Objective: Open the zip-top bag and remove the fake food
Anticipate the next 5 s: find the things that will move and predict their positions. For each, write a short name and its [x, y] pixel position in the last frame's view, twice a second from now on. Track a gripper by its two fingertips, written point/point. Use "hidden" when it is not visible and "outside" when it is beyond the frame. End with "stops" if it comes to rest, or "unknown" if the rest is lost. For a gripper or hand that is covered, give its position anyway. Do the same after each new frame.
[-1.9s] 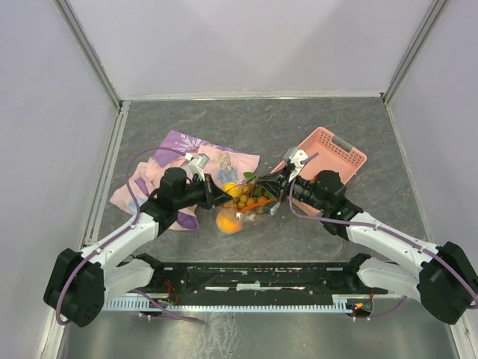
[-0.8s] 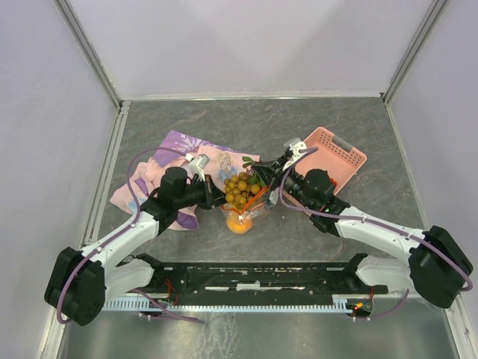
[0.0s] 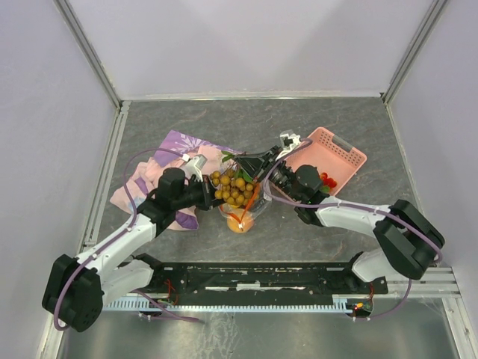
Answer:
clear zip-top bag: [243, 205] [242, 204] [242, 201] [240, 198] [234, 198] [224, 200] stops
yellow-brown longan bunch: [235, 185] [232, 176] [236, 158] [249, 148] [267, 145] [289, 151] [301, 155] [313, 159] [323, 166] [319, 166] [316, 167]
black grape bunch: hidden hidden [252, 189] [250, 189] [243, 194] [236, 203] stops
round orange fruit: [240, 221] [238, 220] [239, 220] [236, 220] [228, 220] [213, 219] stops
yellow lemon: hidden [234, 198] [232, 196] [229, 195] [224, 195] [217, 194] stops
red-orange fruit: hidden [246, 199] [245, 195] [244, 194] [239, 196] [233, 197] stops
robot's left gripper: [229, 199]/[229, 199] [227, 196]/[227, 196] [225, 194]/[225, 194] [222, 188]/[222, 188] [219, 185]/[219, 185] [213, 181]/[213, 181] stops
robot's right gripper: [236, 156]/[236, 156] [241, 148]/[241, 148] [256, 132]/[256, 132] [271, 127]/[271, 127] [285, 128]/[285, 128] [304, 131]/[304, 131] [330, 135]/[330, 135] [342, 139]/[342, 139] [332, 137]/[348, 151] [341, 140]/[361, 155] [327, 142]/[348, 150]

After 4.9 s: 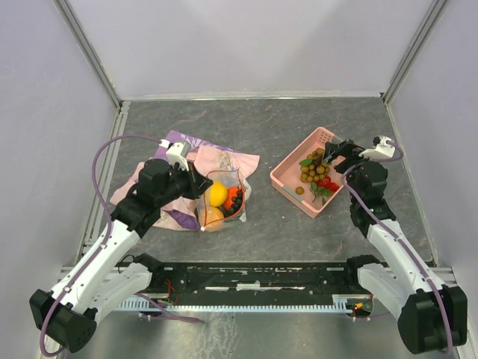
clear zip-top bag: [223, 200] [224, 200] [227, 200] [228, 201] [228, 203] [228, 205] [234, 208] [240, 211] [244, 212] stops
black grape bunch: [235, 204] [235, 204] [238, 205] [239, 208] [238, 211] [239, 212] [247, 212] [255, 211] [259, 209] stops
round orange fruit: [212, 219] [212, 219] [212, 218] [212, 218] [212, 218] [213, 220] [216, 222] [219, 222] [222, 221] stops
yellow lemon: [217, 194] [217, 194] [218, 195] [219, 196] [220, 198] [221, 199] [224, 202] hidden hidden hidden hidden
red-orange fruit: [233, 197] [233, 197] [234, 197] [234, 198] [235, 199] [235, 200] [238, 202] [242, 204] [245, 200] [245, 194] [245, 193]
robot's left gripper: [212, 181]/[212, 181] [213, 180]/[213, 180] [223, 182]/[223, 182] [229, 186]/[229, 186] [230, 188]/[230, 188] [231, 189]/[231, 189] [241, 196]/[241, 196] [249, 200]/[249, 200] [254, 203]/[254, 203] stops
robot's right gripper: [328, 142]/[350, 151] [309, 147]/[329, 149] [286, 151]/[300, 143] [252, 178]/[260, 163] [231, 201]/[238, 184] [232, 202]/[238, 194] [247, 201]/[254, 195] [252, 211]/[259, 205] [264, 208]/[271, 205] [266, 200]/[274, 199] [259, 200]/[268, 200]

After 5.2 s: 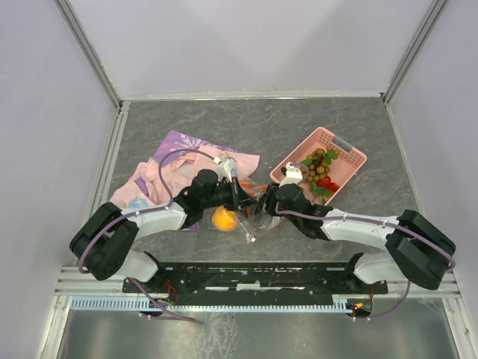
red-orange fruit: [245, 192] [244, 192] [244, 191] [243, 190] [243, 189] [241, 187] [239, 185] [239, 185] [239, 185] [241, 185] [245, 186]
robot's left gripper: [256, 201]/[256, 201] [256, 201]/[256, 201] [257, 201]/[257, 201] [257, 201]/[257, 201] [257, 200]/[257, 200] [255, 200]/[255, 200] [253, 198]/[253, 198] [254, 200]/[254, 200] [249, 196]/[249, 196] stops
robot's right gripper: [258, 200]/[268, 201] [257, 201]/[271, 204] [254, 199]/[265, 203] [253, 196]/[264, 199] [253, 194]/[263, 196] [250, 194]/[263, 197] [248, 191]/[259, 194] [255, 192]/[259, 193] [259, 194]/[262, 195] [258, 198]/[262, 198] [263, 195]/[266, 195]

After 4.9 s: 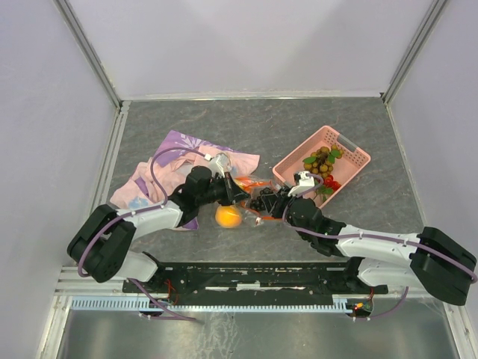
black grape bunch: [262, 201] [258, 204] [257, 202] [258, 197] [258, 193] [257, 193] [255, 192] [255, 188] [259, 182] [265, 176] [275, 171]
red-orange fruit: [245, 186] [244, 188] [248, 189] [252, 190] [255, 193] stops
robot's right gripper: [263, 195]/[266, 195] [250, 204]/[253, 203] [251, 196]/[254, 195] [253, 193]/[256, 192] [257, 186]/[260, 185] [250, 183]/[253, 183] [251, 178]/[254, 178] [252, 174]/[256, 174] [257, 169]/[260, 170] [265, 164]/[268, 164] [277, 156]/[281, 156]

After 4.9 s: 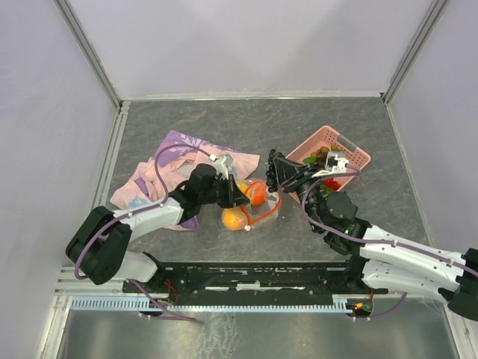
black grape bunch: [273, 171] [292, 174] [309, 179] [317, 191] [318, 191] [320, 190] [320, 190] [320, 190] hidden [329, 185] [330, 185]
robot's left gripper: [249, 201]/[249, 201] [248, 201]/[248, 201] [248, 201]/[248, 201] [248, 201]/[248, 201] [247, 202]/[247, 202] [243, 200]/[243, 200] [244, 189]/[244, 189] [244, 187]/[244, 187] stops
robot's right gripper: [275, 157]/[279, 157] [302, 147]/[305, 148] [317, 146]/[321, 147] [320, 153]/[325, 155] [320, 157]/[331, 168] [299, 157]/[312, 165] [277, 154]/[286, 152] [248, 177]/[256, 167] [245, 190]/[250, 186] [251, 195]/[257, 191] [249, 194]/[256, 190]

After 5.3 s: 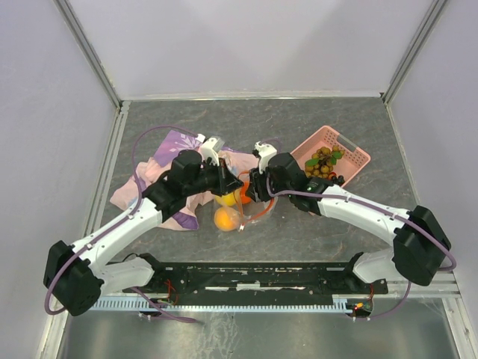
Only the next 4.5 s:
round orange fruit: [226, 218] [227, 218] [227, 218] [226, 218] [227, 219] [228, 222] [231, 221] [235, 219] [239, 217] [243, 215]
robot's left gripper: [243, 183]/[243, 183] [228, 178]/[239, 180] [202, 188]/[215, 186] [212, 184]/[218, 182] [212, 188]/[219, 185] [212, 192]/[215, 191] [214, 191]/[214, 191] [216, 190]/[216, 190] stops
robot's right gripper: [246, 193]/[253, 189] [244, 193]/[252, 190] [243, 197]/[250, 193] [238, 198]/[246, 194] [234, 200]/[241, 196] [227, 203]/[236, 200] [223, 203]/[235, 199] [220, 201]/[235, 195] [218, 202]/[236, 193] [218, 203]/[236, 191]

